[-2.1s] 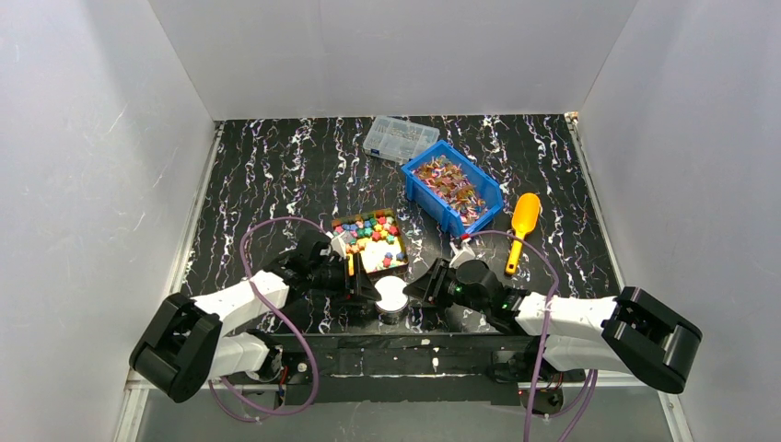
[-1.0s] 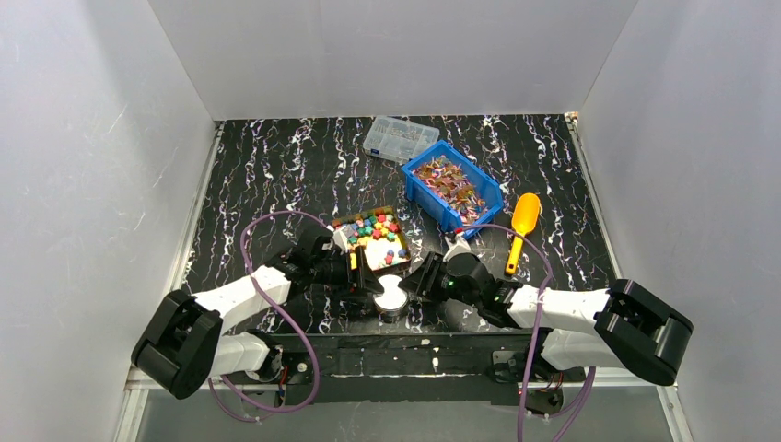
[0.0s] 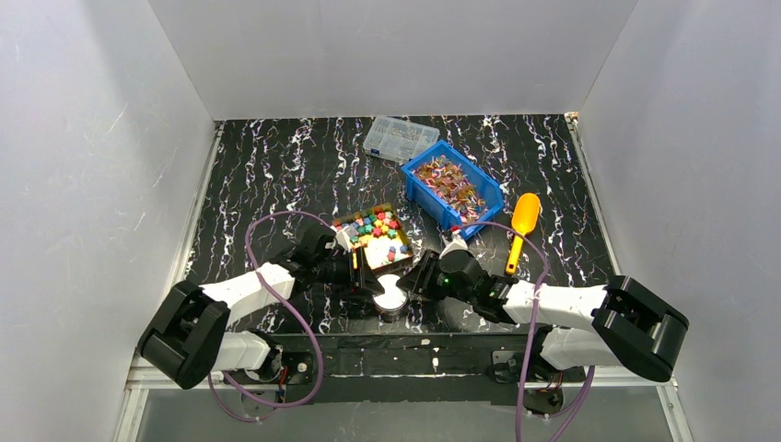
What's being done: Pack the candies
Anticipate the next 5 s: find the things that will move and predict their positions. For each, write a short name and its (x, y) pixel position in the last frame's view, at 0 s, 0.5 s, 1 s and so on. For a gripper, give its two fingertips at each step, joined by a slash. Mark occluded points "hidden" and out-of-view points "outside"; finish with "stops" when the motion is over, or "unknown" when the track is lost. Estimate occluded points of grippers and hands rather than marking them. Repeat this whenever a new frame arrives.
round silver lid: (390, 292) (392, 290) (393, 289) (393, 289) (394, 290) (399, 290) (403, 290) (413, 297) (420, 307) stops
clear candy jar: (390, 299) (392, 296) (393, 295) (393, 295) (394, 296) (399, 296) (403, 296) (413, 303) (419, 311) stops
robot's left gripper: (373, 295)/(382, 292) (370, 292)/(382, 290) (365, 293)/(379, 296) (369, 311)/(389, 325) (366, 312)/(391, 332) (378, 297)/(402, 320) (385, 291)/(406, 313) (410, 298)/(422, 323) (416, 304)/(425, 332) (415, 304)/(424, 331) (412, 300)/(422, 325)
robot's right gripper: (399, 280)/(411, 284) (404, 280)/(418, 283) (407, 272)/(426, 270) (406, 264)/(433, 255) (409, 266)/(438, 255) (415, 278)/(443, 266) (418, 283)/(445, 272) (423, 287)/(445, 278) (427, 284)/(436, 279) (427, 295)/(435, 290) (428, 293)/(432, 291)

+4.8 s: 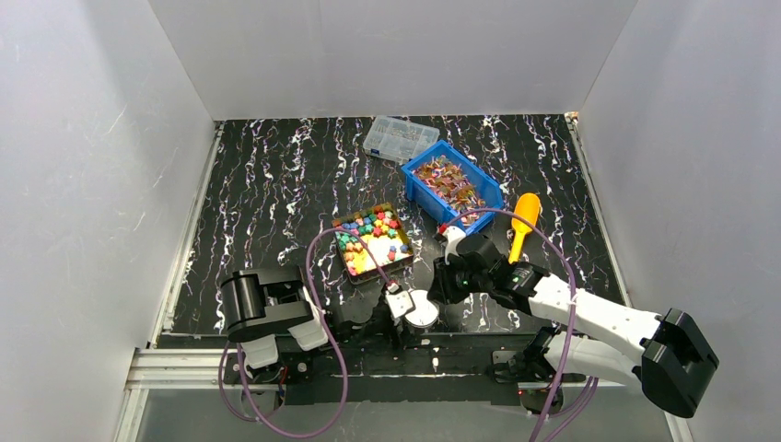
round silver lid: (421, 308) (416, 300) (417, 292) (416, 286) (414, 287) stops
clear candy jar: (420, 311) (416, 305) (417, 298) (416, 292) (414, 293) stops
robot's left gripper: (413, 302)/(423, 329) (410, 296)/(421, 321) (410, 286)/(423, 309) (409, 285)/(422, 308) (405, 286)/(419, 308) (405, 286)/(419, 309) (405, 286)/(419, 309) (406, 287)/(419, 310) (407, 288)/(420, 311) (403, 286)/(417, 308) (402, 283)/(417, 304)
robot's right gripper: (427, 295)/(432, 292) (430, 292)/(433, 291) (432, 309)/(434, 308) (420, 277)/(431, 273) (416, 271)/(427, 266) (412, 268)/(420, 264) (414, 272)/(421, 269) (418, 273)/(422, 271) (429, 289)/(433, 287) (421, 292)/(426, 291) (407, 284)/(417, 279)

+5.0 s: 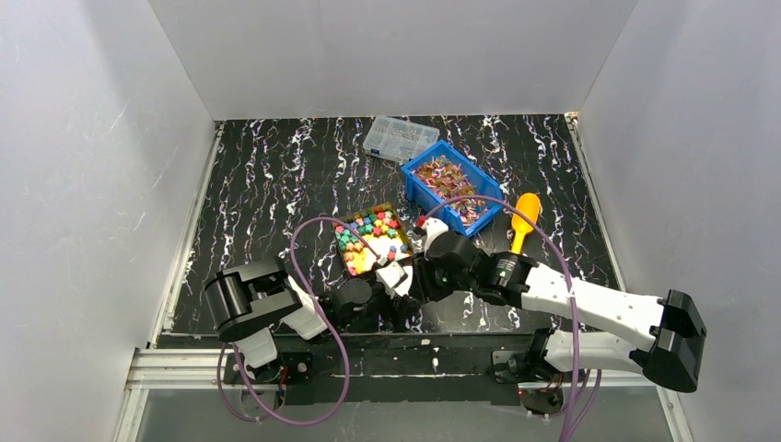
round silver lid: (409, 284) (408, 283) (408, 283) (408, 283) (408, 285) (408, 287) (408, 288) (401, 283) (394, 279) (391, 282) (388, 284)
clear candy jar: (409, 291) (408, 289) (408, 289) (408, 289) (408, 291) (408, 293) (408, 294) (401, 289) (394, 286) (391, 289) (388, 291)
robot's left gripper: (402, 283)/(417, 305) (400, 283)/(415, 304) (399, 283)/(415, 305) (399, 283)/(414, 305) (399, 284)/(414, 306) (400, 286)/(414, 309) (400, 286)/(414, 308) (390, 278)/(406, 297) (379, 282)/(398, 304) (372, 288)/(392, 314) (367, 286)/(389, 312)
robot's right gripper: (409, 292)/(418, 287) (412, 269)/(422, 264) (406, 263)/(414, 260) (409, 268)/(416, 265) (414, 269)/(416, 268) (419, 275)/(421, 274) (422, 281)/(424, 281) (424, 311)/(430, 309) (417, 292)/(431, 287) (413, 286)/(432, 277) (406, 270)/(438, 256)

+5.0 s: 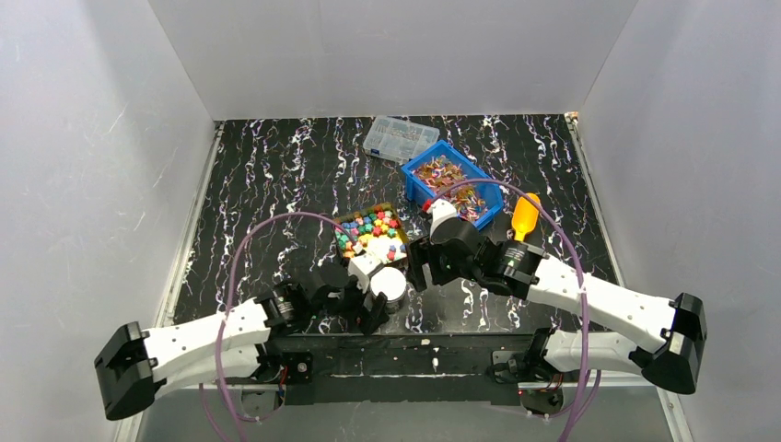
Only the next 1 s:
robot's left gripper: (368, 291)/(389, 317) (354, 249)/(385, 271) (309, 213)/(345, 222)
robot's right gripper: (407, 274)/(437, 261) (413, 239)/(448, 227) (449, 196)/(485, 193)

